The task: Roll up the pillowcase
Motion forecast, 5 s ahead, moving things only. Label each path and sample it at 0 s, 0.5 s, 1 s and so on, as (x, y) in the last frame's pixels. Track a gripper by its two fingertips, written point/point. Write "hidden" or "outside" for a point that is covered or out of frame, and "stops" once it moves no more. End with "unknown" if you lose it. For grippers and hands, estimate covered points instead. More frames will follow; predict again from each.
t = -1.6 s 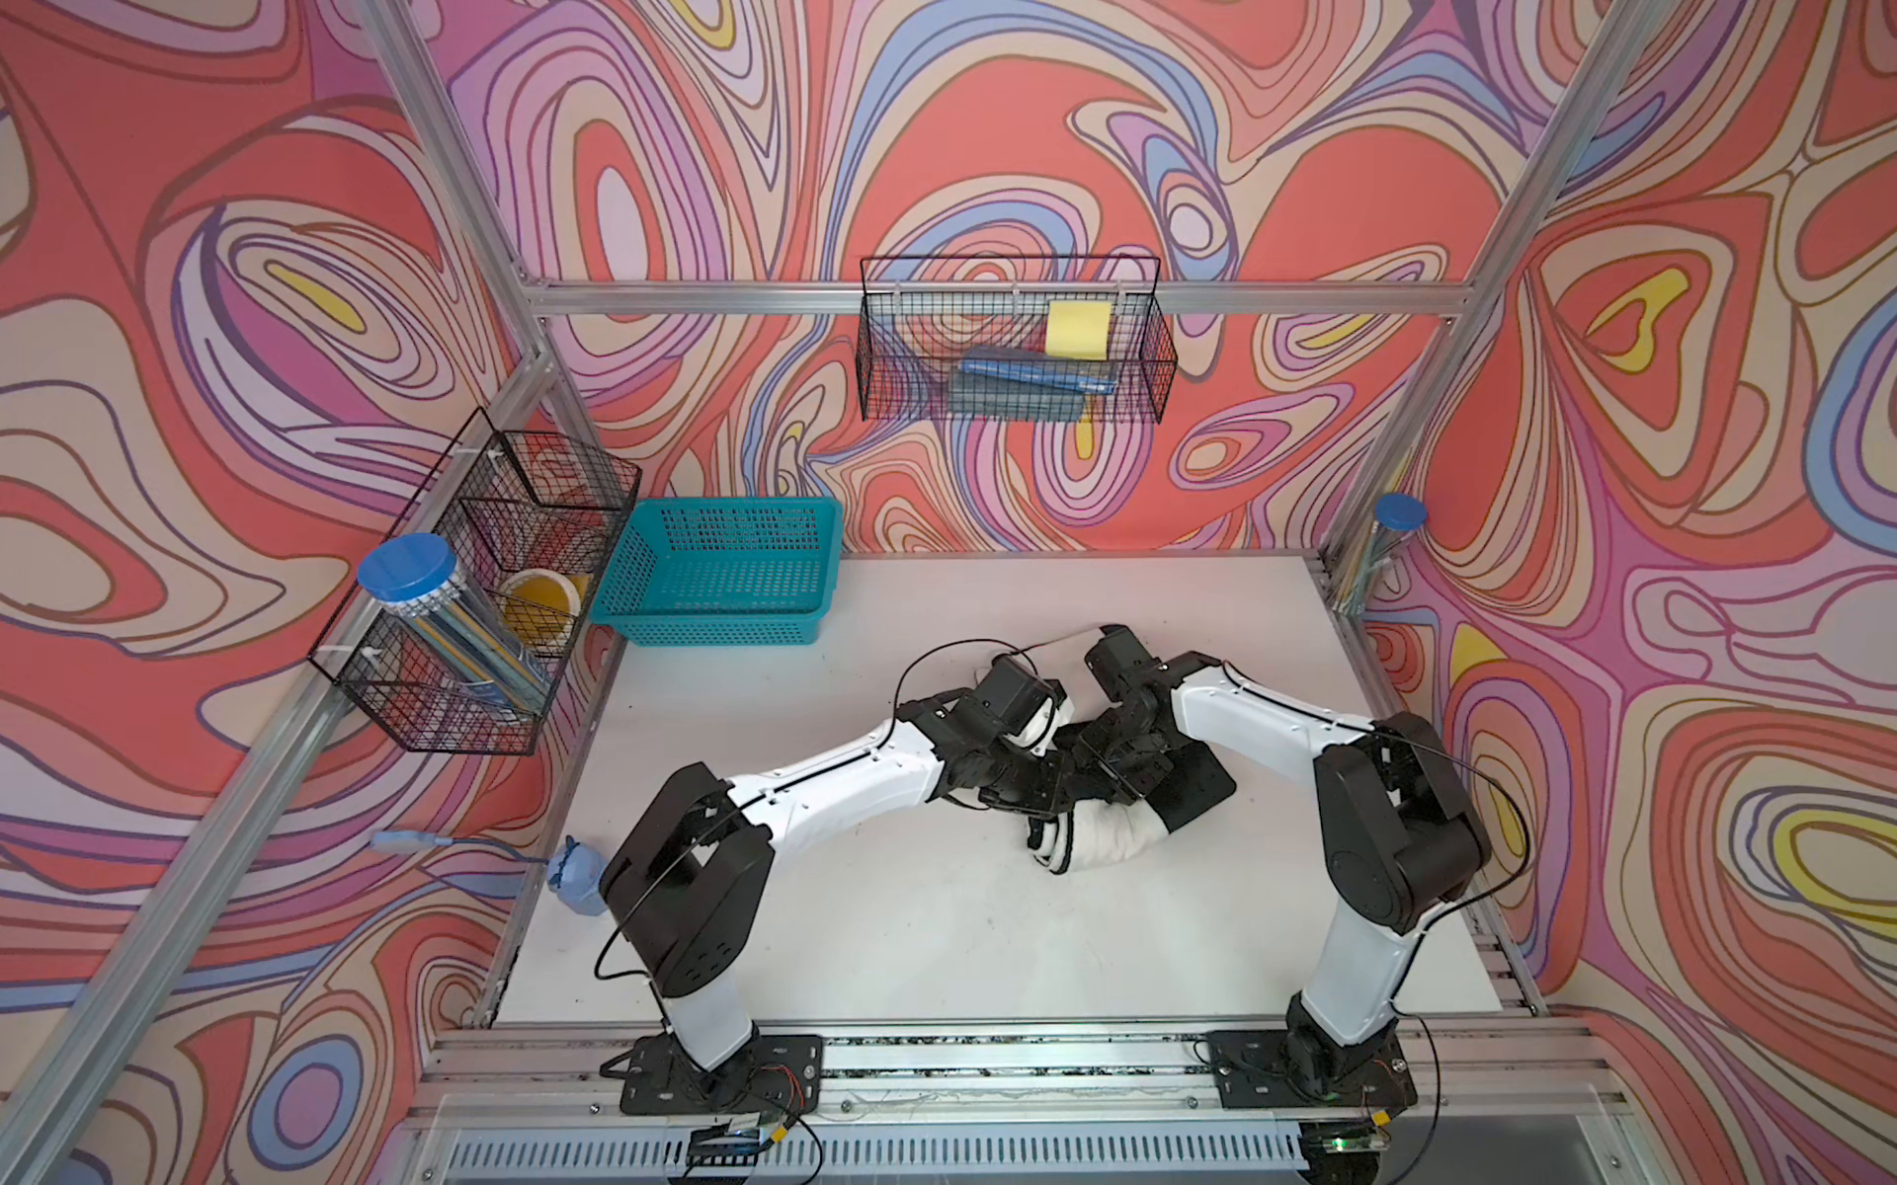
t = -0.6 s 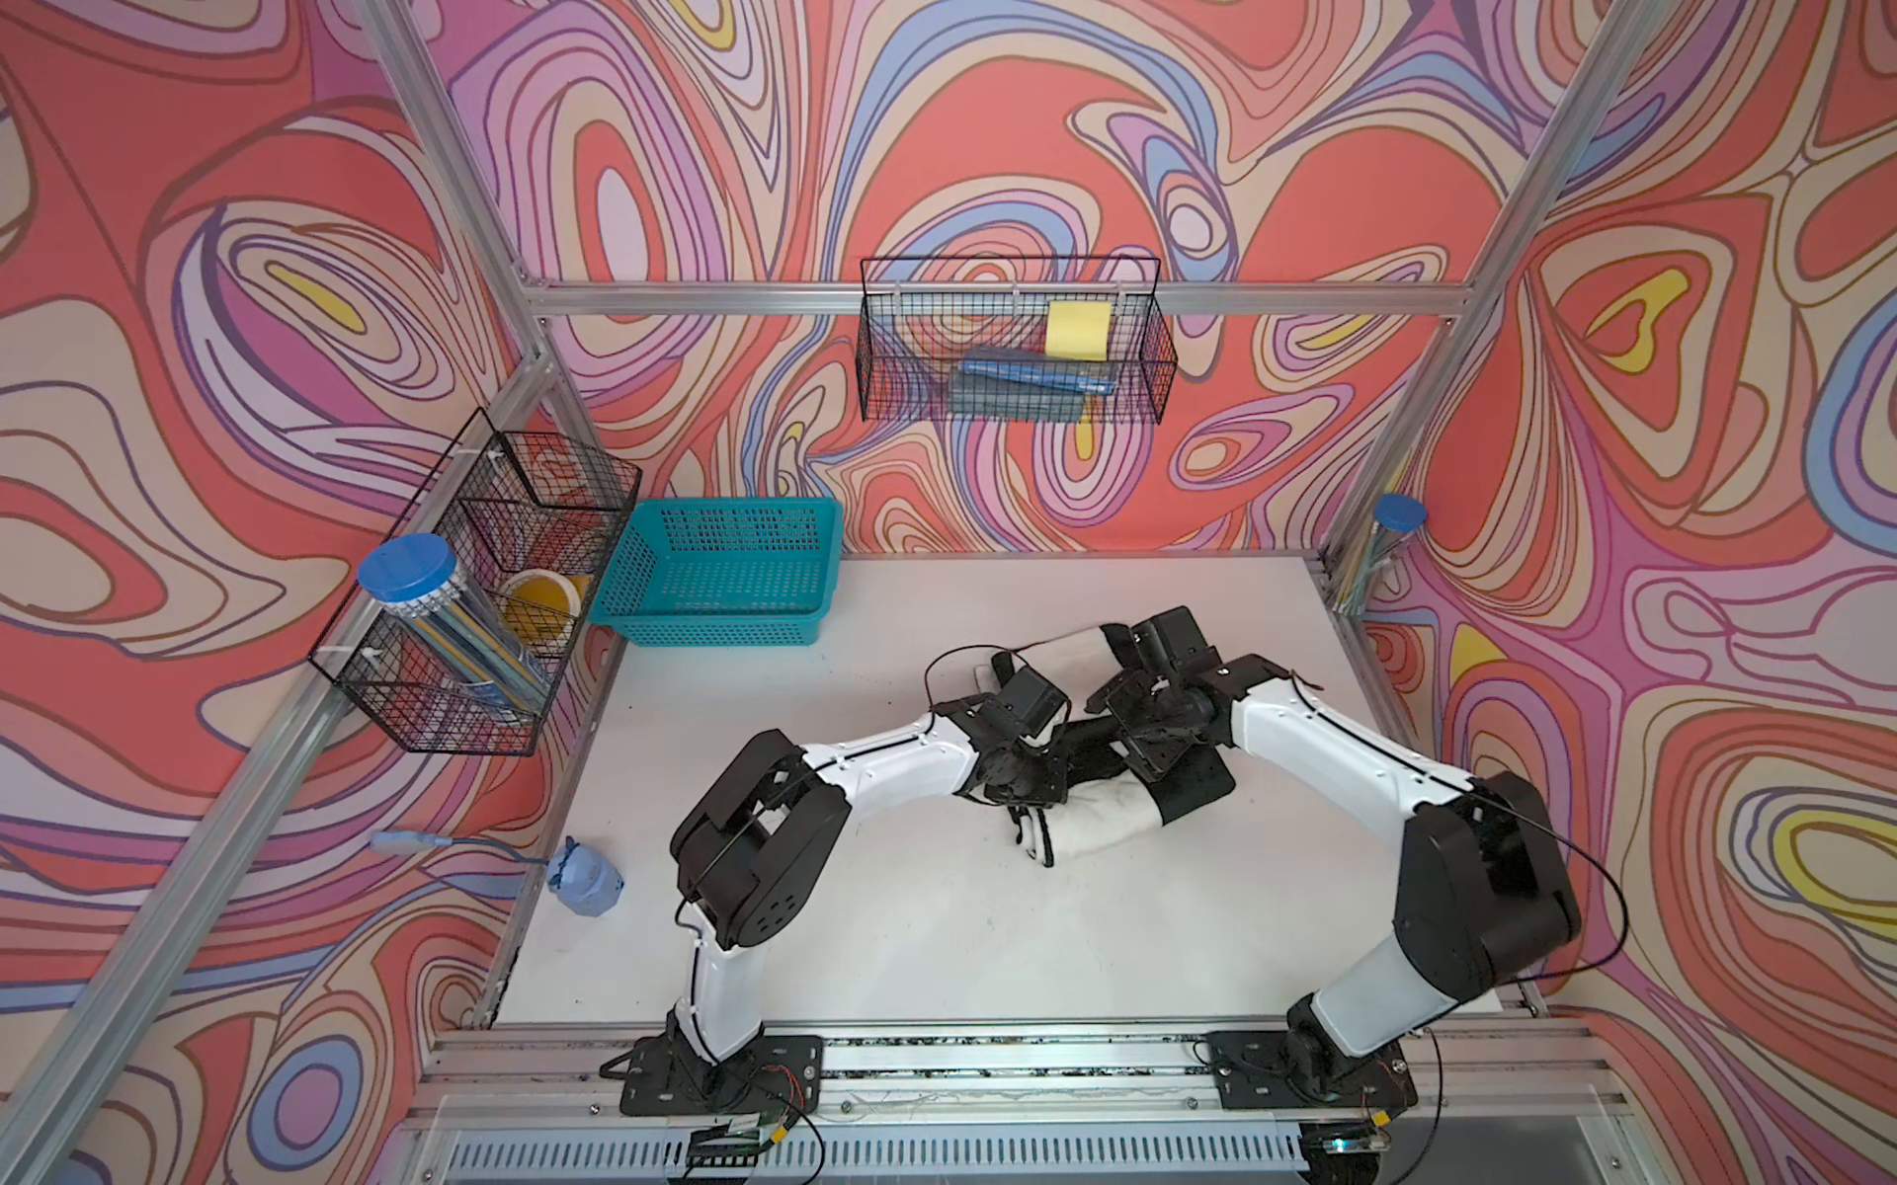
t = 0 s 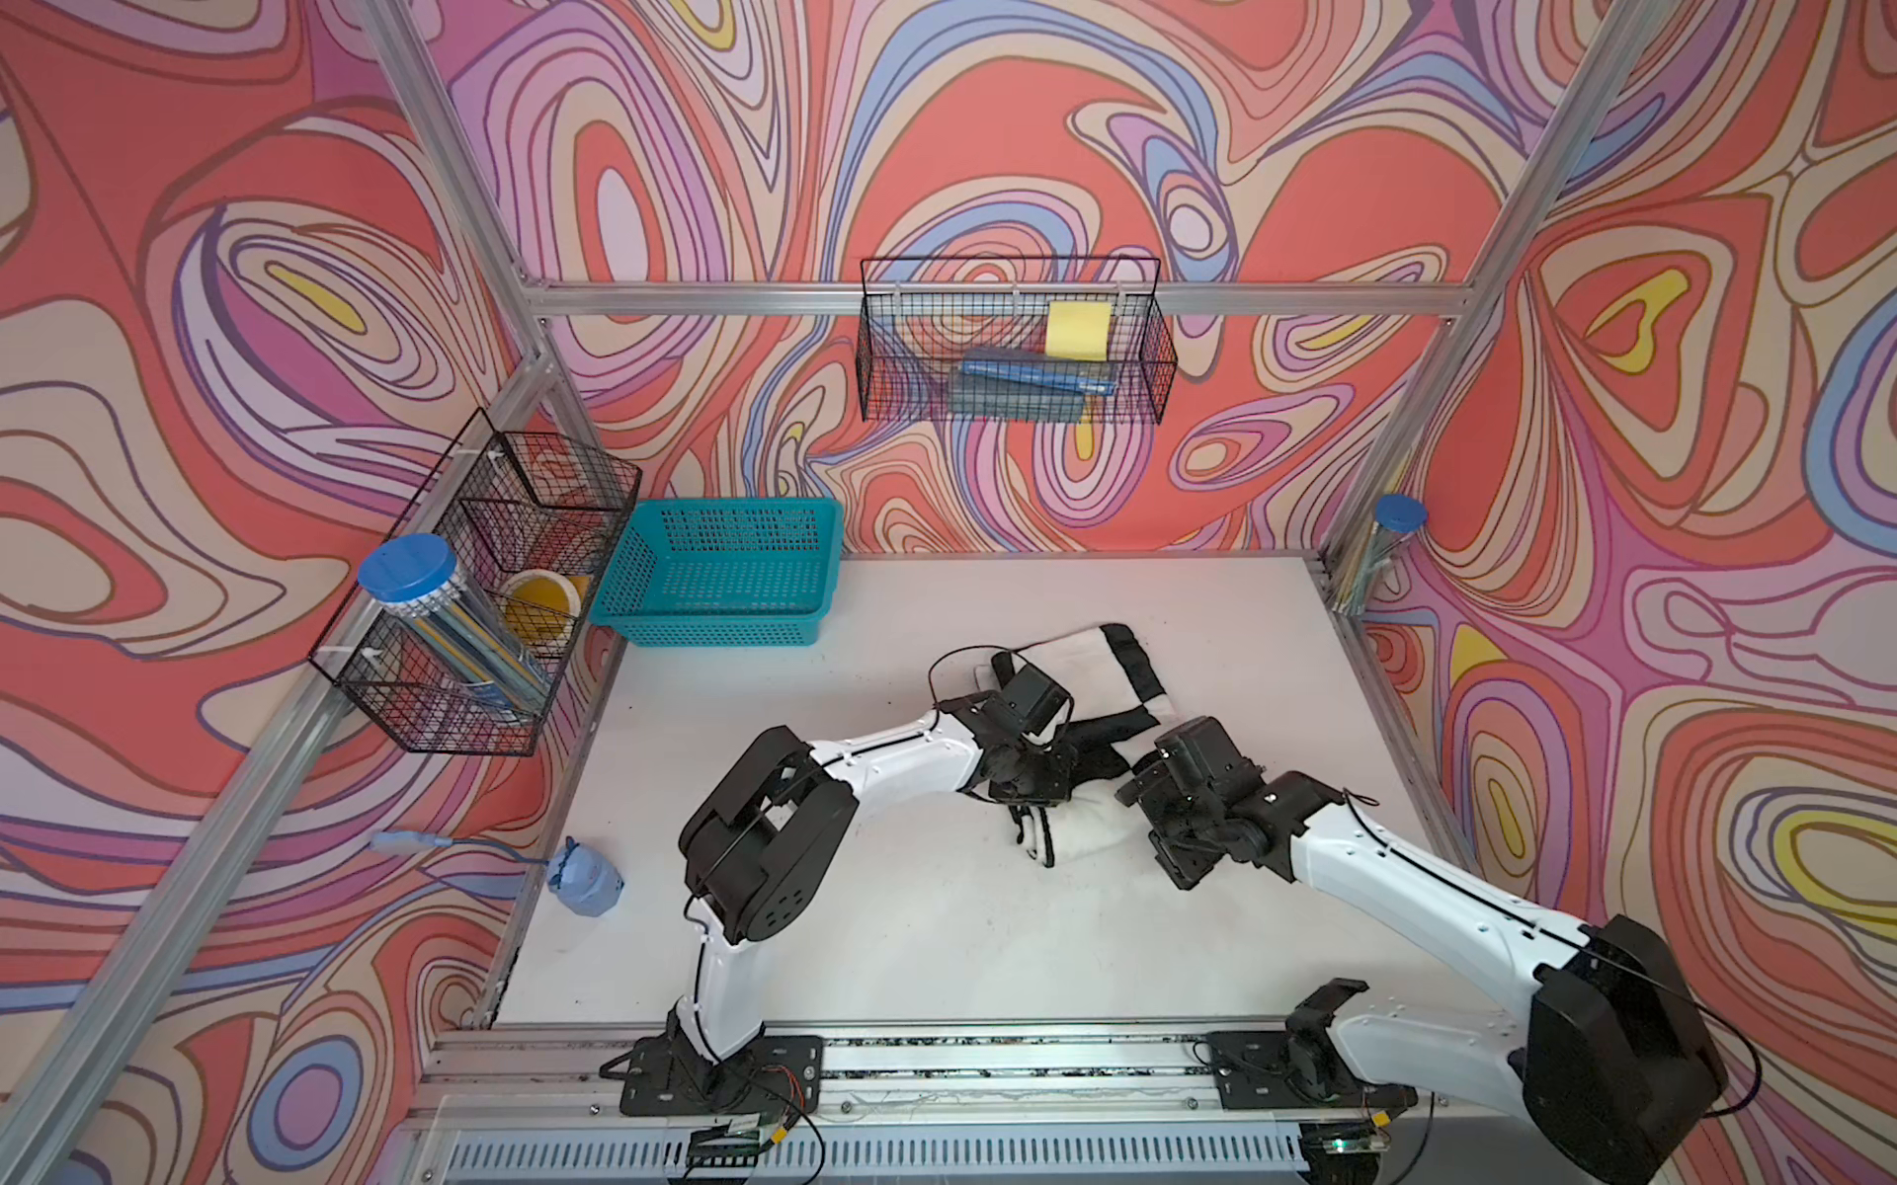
black and white pillowcase: (1103, 752) (1103, 749) (1113, 770) (1134, 818) (1140, 831) (1138, 822) (1135, 812) (1137, 794) (1136, 777) stops
robot's left gripper: (1067, 795)/(1068, 795) (1067, 794)/(1068, 794) (1067, 792)/(1067, 792) (1055, 784)/(1062, 784) (1050, 802)/(1058, 802) (1098, 821)/(1107, 825) (1099, 848)/(1100, 848) (1062, 809)/(1063, 809) stops
robot's right gripper: (1123, 796)/(1159, 854) (1110, 782)/(1127, 814) (1130, 805)/(1134, 811) (1193, 873)/(1200, 880) (1133, 832)/(1154, 843) (1099, 801)/(1142, 825) (1091, 786)/(1130, 811) (1083, 776)/(1124, 804) (1098, 708)/(1148, 754) (1151, 797)/(1195, 855) (1135, 781)/(1168, 841)

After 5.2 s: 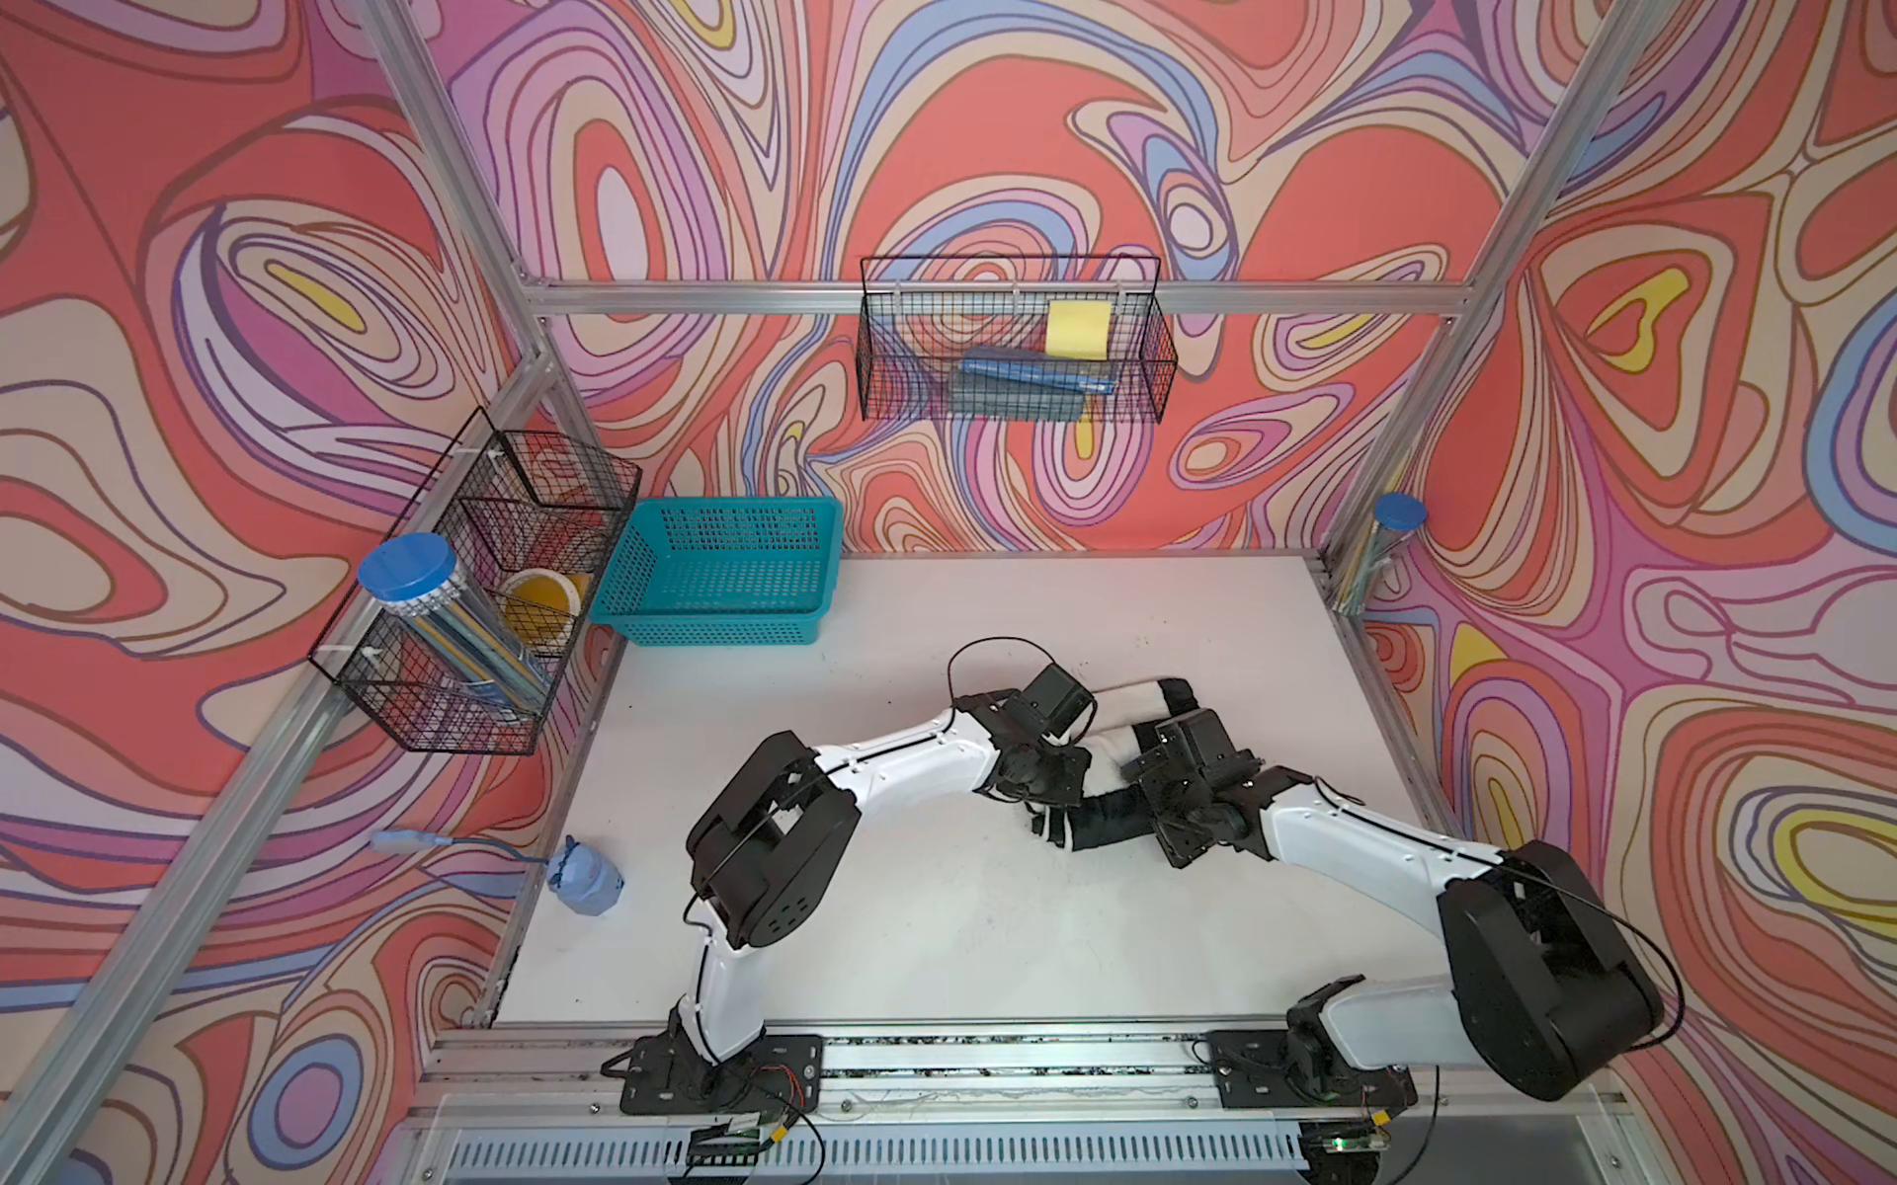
black and white pillowcase: (1123, 767) (1111, 770) (1114, 832) (1106, 829) (1094, 812) (1093, 812) (1091, 812) (1091, 812) (1088, 802) (1071, 788) (1045, 771)
robot's left gripper: (1072, 792)/(1072, 792) (1074, 791)/(1074, 791) (1075, 776)/(1076, 776) (1052, 838)/(1053, 838) (1056, 844)/(1056, 844) (980, 819)/(1016, 824) (1079, 859)/(1101, 877) (1090, 832)/(1111, 850) (1042, 812)/(1047, 815) (997, 798)/(1002, 799) (1009, 788)/(1014, 789)
robot's right gripper: (1128, 776)/(1160, 835) (1135, 779)/(1139, 785) (1152, 830)/(1161, 835) (1121, 809)/(1131, 811) (1068, 781)/(1108, 790) (1063, 784)/(1102, 793) (1060, 787)/(1100, 796) (1059, 788)/(1098, 797) (1048, 784)/(1087, 797) (1023, 764)/(1072, 785) (1032, 700)/(1076, 732)

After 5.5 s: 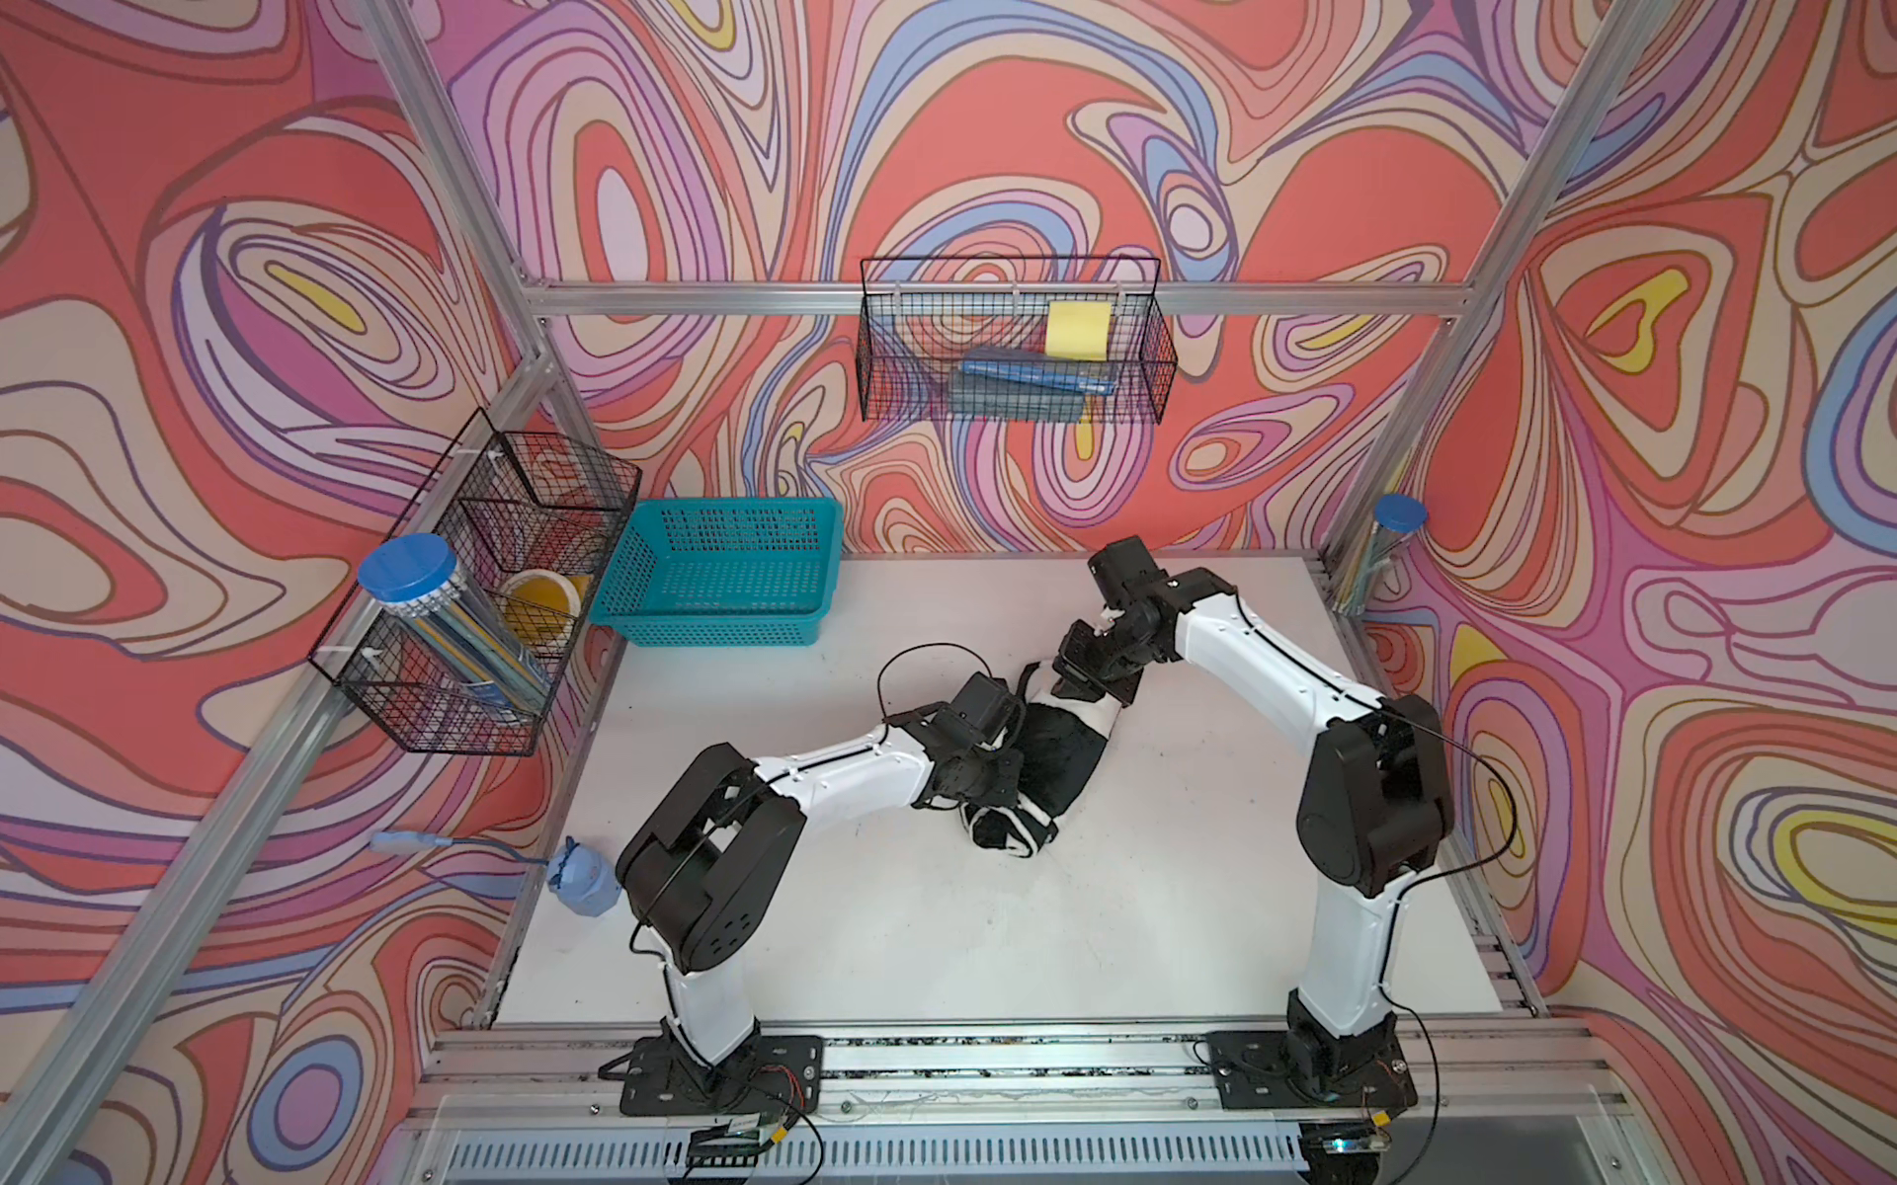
teal plastic basket: (717, 572) (717, 572) (717, 572) (717, 572) (717, 572) (717, 572) (717, 572) (718, 574) (730, 589) (779, 630) (818, 664)
robot's left gripper: (1002, 784)/(1006, 785) (1000, 785)/(1003, 785) (998, 789)/(1000, 789) (997, 791)/(998, 791) (970, 795)/(1009, 797) (873, 641)/(935, 637) (822, 598)/(880, 606) (813, 602)/(866, 608) (856, 614)/(865, 615) (955, 678)/(965, 679) (933, 711)/(964, 713)
robot's right gripper: (1057, 691)/(1058, 693) (1039, 721)/(1041, 721) (1042, 686)/(1052, 691) (1045, 735)/(1046, 736) (1031, 754)/(1033, 755) stops

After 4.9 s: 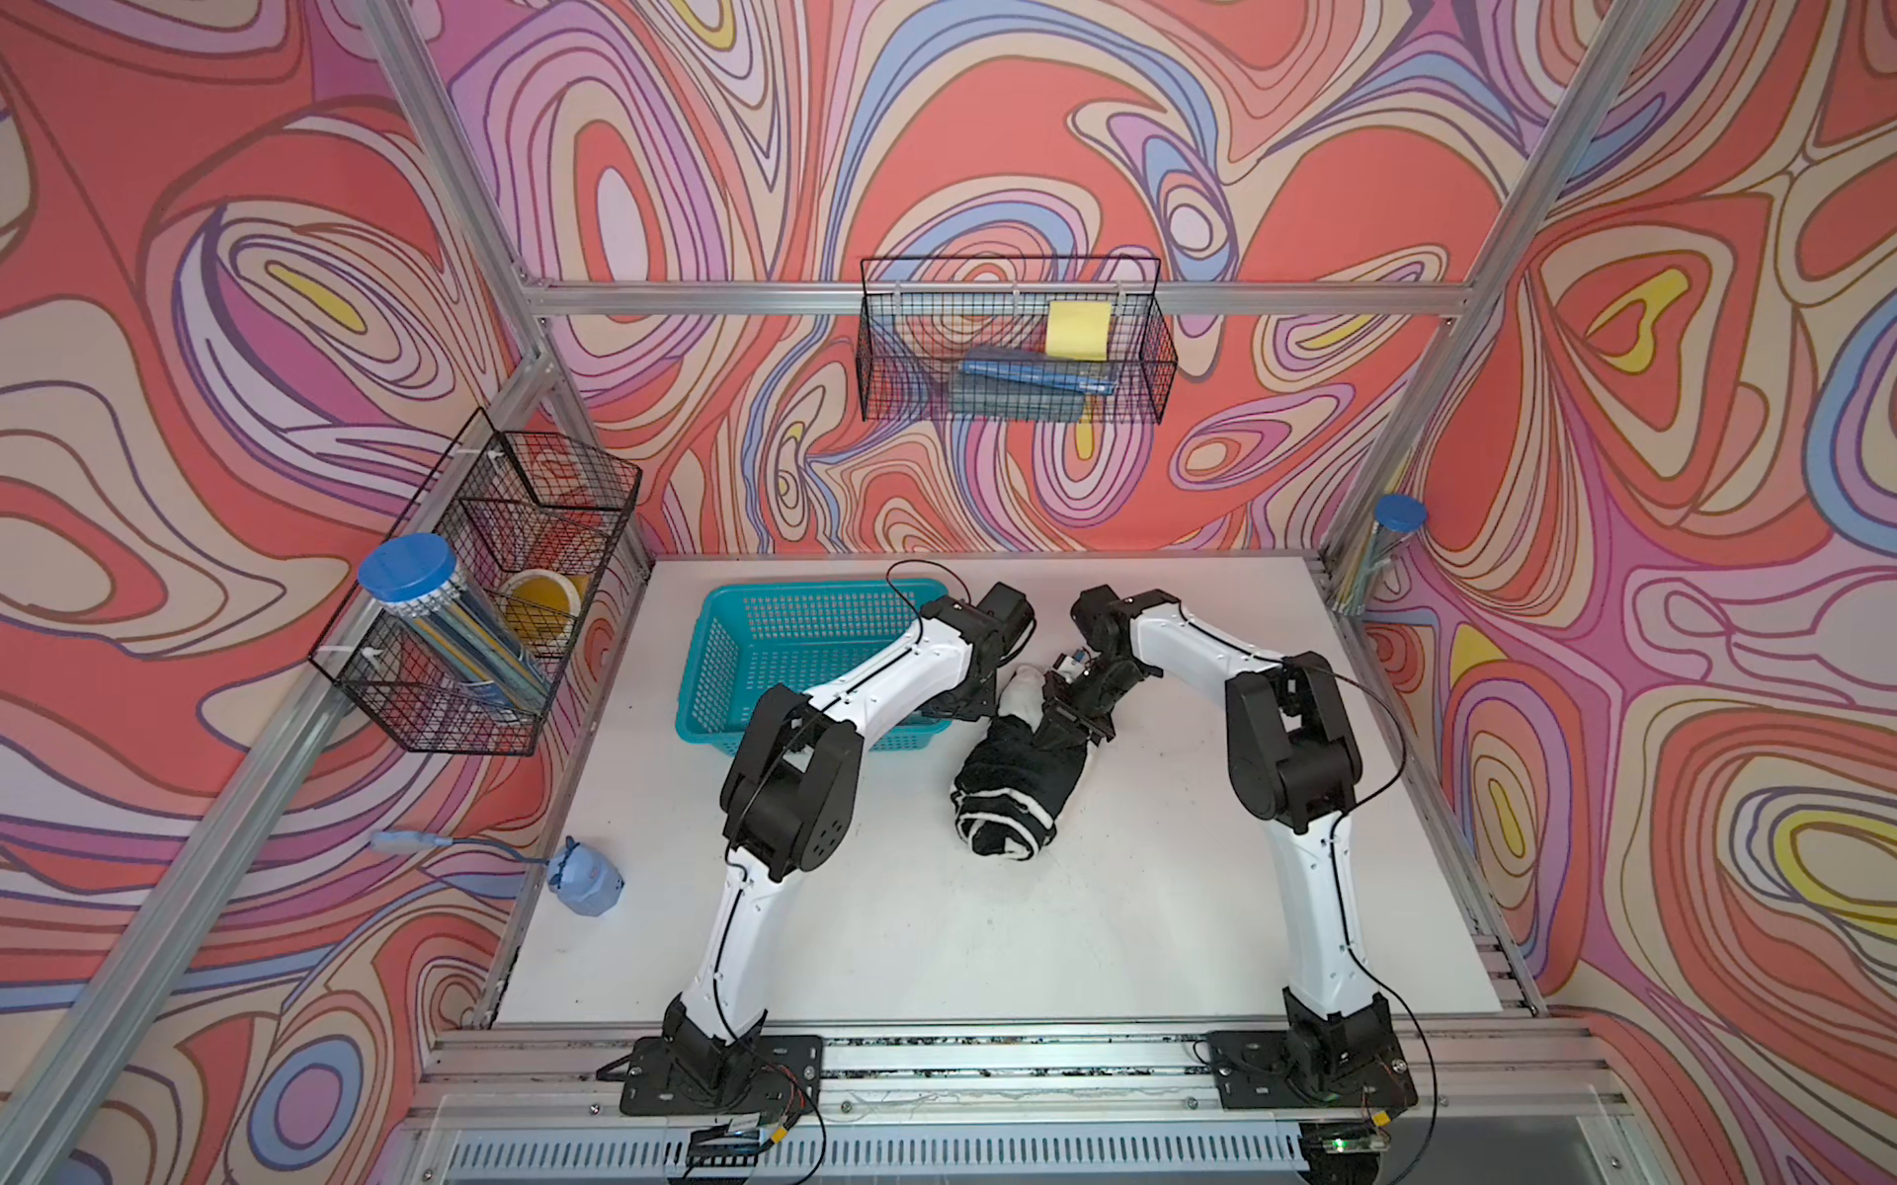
black and white pillowcase: (1020, 770) (1020, 770) (1023, 769) (1037, 764) (1052, 759) (1061, 757) (1061, 762) (1060, 764) (1060, 764) (1065, 759) (1061, 723)
robot's left gripper: (936, 706)/(955, 708) (945, 688)/(1008, 689) (977, 765)/(1038, 776) (990, 772)/(1035, 778) (1004, 778)/(1041, 776) (1044, 786)/(1079, 778) (1045, 793)/(1088, 781) (1009, 786)/(1067, 778) (1002, 808)/(1065, 798) (1057, 788)/(1063, 786) (1053, 749)/(1061, 748)
robot's right gripper: (1033, 751)/(1034, 752) (1033, 751)/(1034, 752) (1035, 751)/(1036, 752) (1041, 737)/(1050, 743) (1108, 688)/(1148, 730) (1078, 722)/(1113, 766) (1070, 754)/(1074, 758) (1060, 755)/(1068, 762) (1061, 755)/(1069, 762) (1058, 754)/(1066, 761) (1054, 710)/(1062, 718)

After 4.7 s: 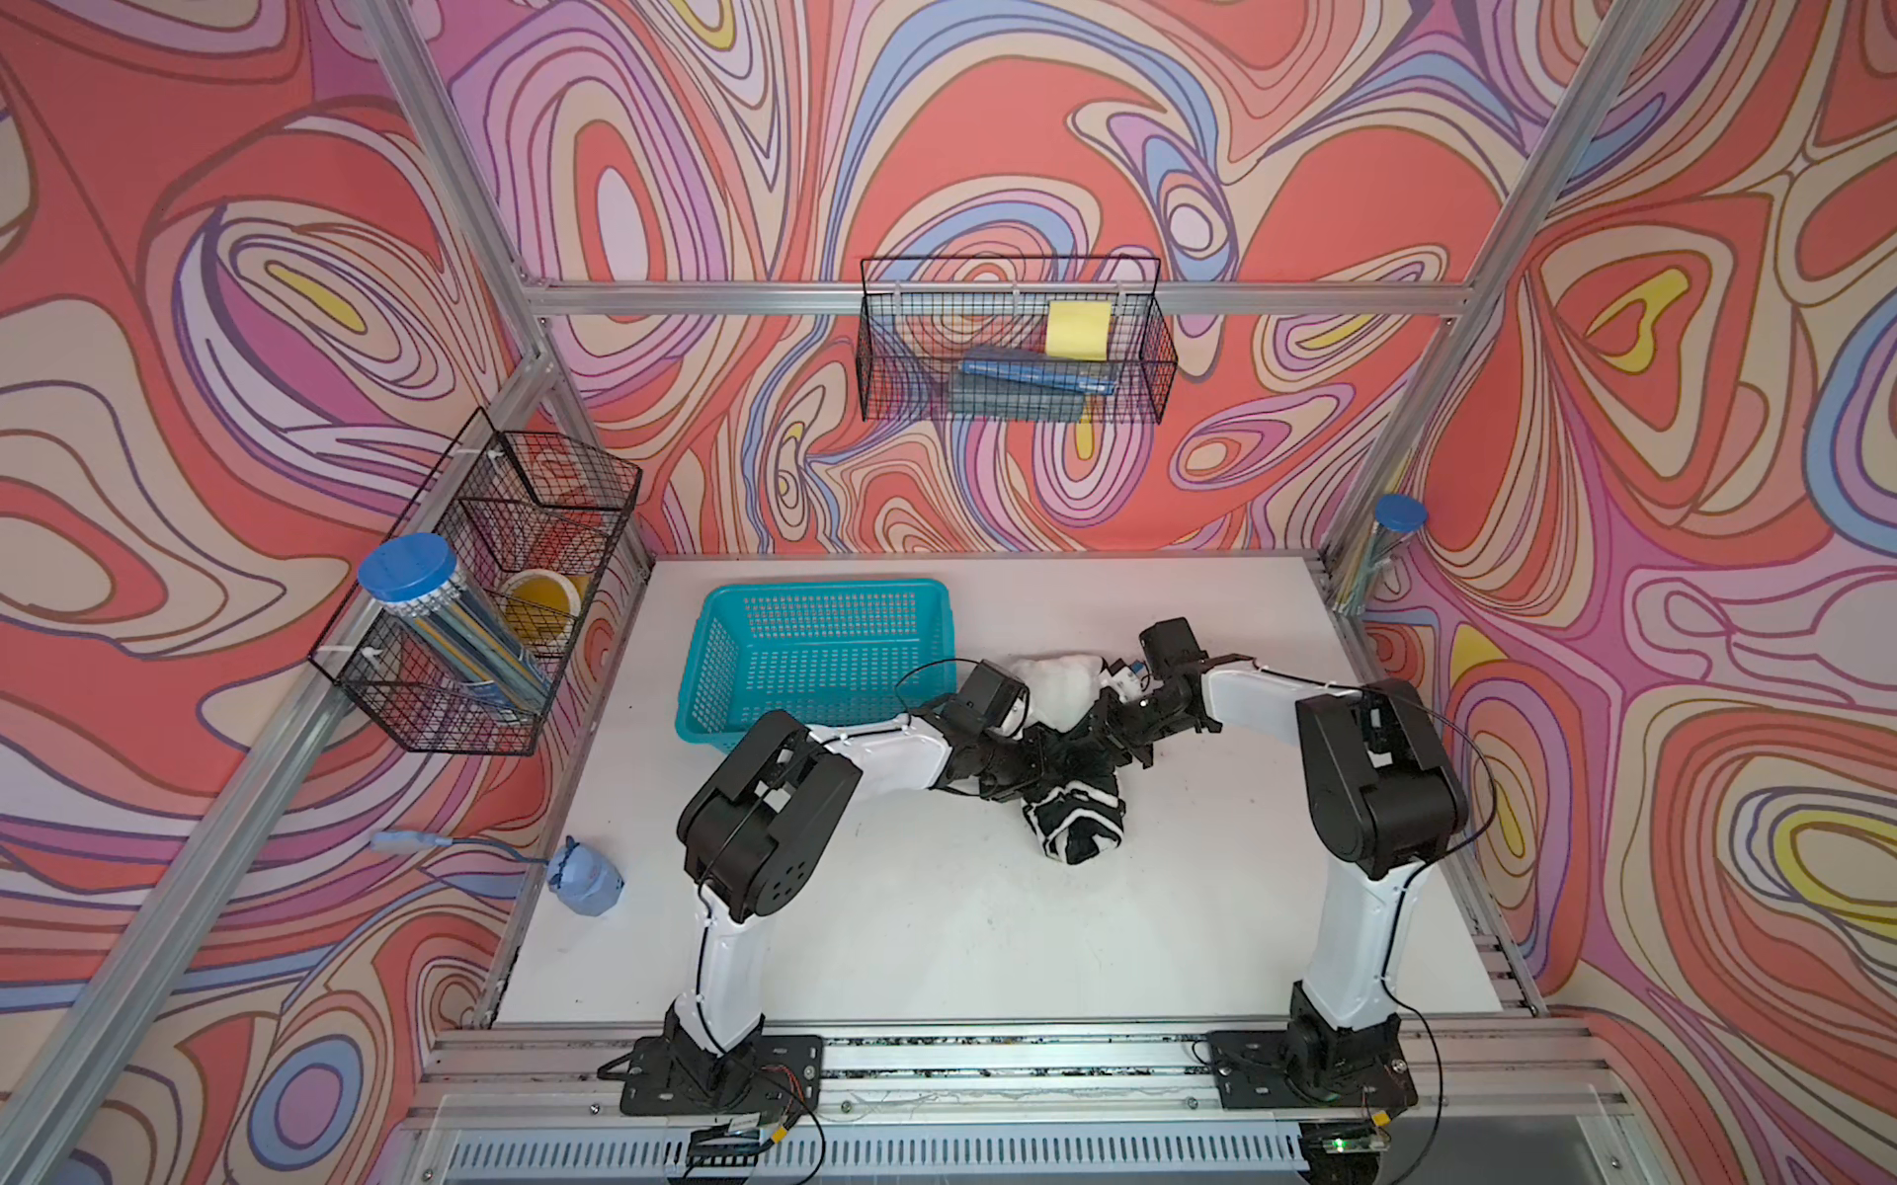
black and white pillowcase: (1067, 755) (1023, 691) (937, 638) (890, 631) (886, 631) (883, 633) (877, 639) (874, 647) stops
teal plastic basket: (818, 664) (818, 664) (818, 664) (819, 664) (828, 665) (843, 670) (851, 675) stops
robot's left gripper: (1059, 782)/(1065, 779) (1032, 712)/(1041, 712) (900, 675)/(909, 673) (867, 641)/(876, 640) (865, 654)/(873, 652) (866, 667)/(873, 665) (853, 671)/(862, 670) (852, 688)/(860, 686) (853, 696)/(861, 694) (818, 686)/(865, 675) (837, 634)/(841, 633)
robot's right gripper: (1061, 749)/(1069, 756) (1032, 669)/(1039, 677) (901, 632)/(908, 639) (873, 604)/(879, 611) (875, 620)/(881, 627) (879, 632)/(894, 644) (880, 630)/(914, 651) (914, 628)/(919, 631) (875, 673)/(876, 673) stops

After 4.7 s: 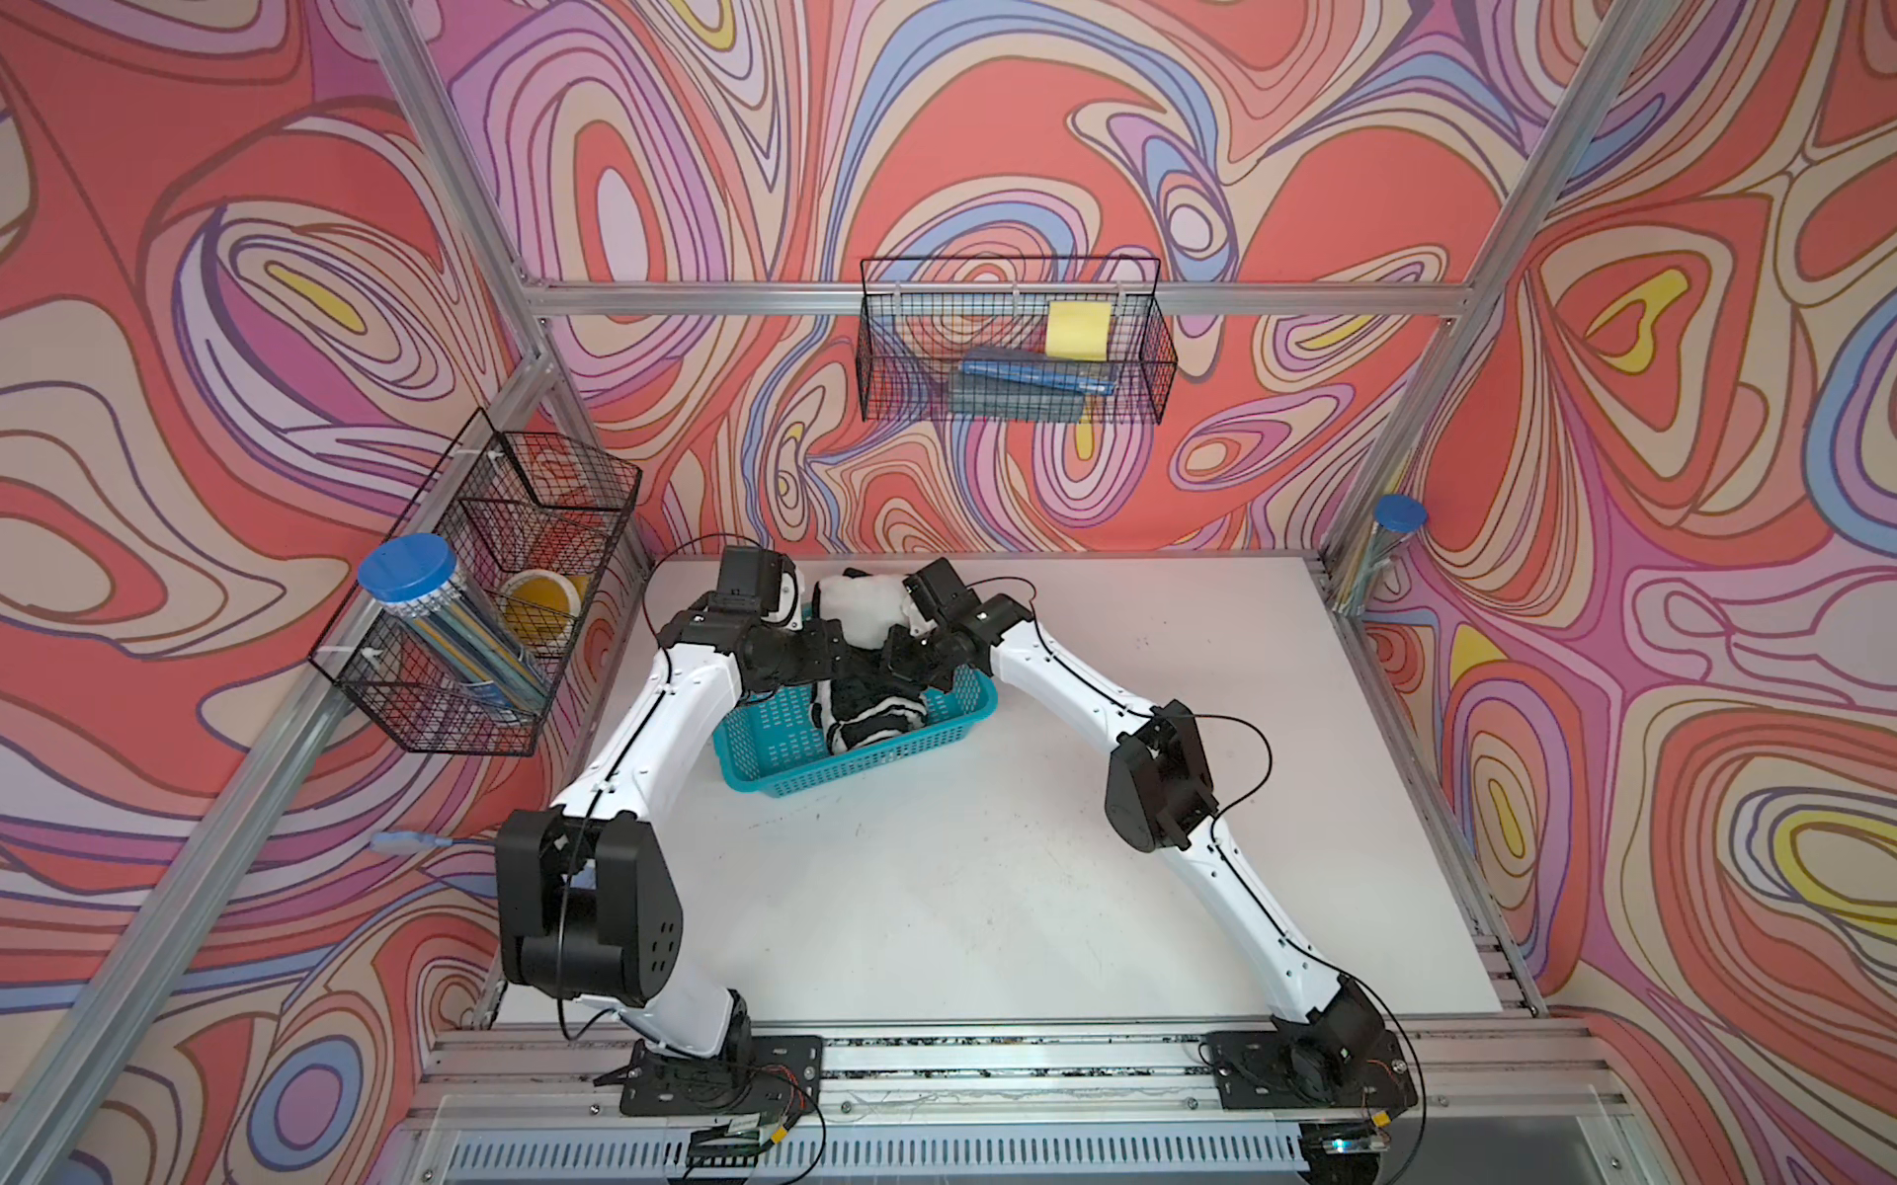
black and white pillowcase: (865, 661) (869, 661) (871, 663) (871, 665) (870, 661) (866, 653) (856, 616) (849, 572) (851, 551) stops
teal plastic basket: (851, 684) (851, 684) (851, 684) (851, 683) (850, 681) (848, 679) (833, 638) (821, 590) (821, 569) stops
robot's left gripper: (801, 665)/(850, 655) (849, 626)/(849, 626) (870, 618)/(870, 618) (866, 642)/(866, 642) (835, 625)/(868, 610) (893, 852)/(894, 852) (902, 793)/(902, 793) (843, 725)/(843, 725) (836, 745)/(855, 738) (726, 672)/(803, 654) (702, 745)/(772, 731)
robot's right gripper: (881, 676)/(883, 677) (888, 678)/(889, 678) (947, 640)/(948, 640) (987, 662)/(988, 663) (997, 653)/(1006, 655) (1026, 710)/(1028, 710) (1055, 700)/(1056, 701) (1065, 687)/(1067, 687) (1074, 670)/(1103, 680) (1160, 584)/(1238, 589) (1186, 690)/(1255, 683)

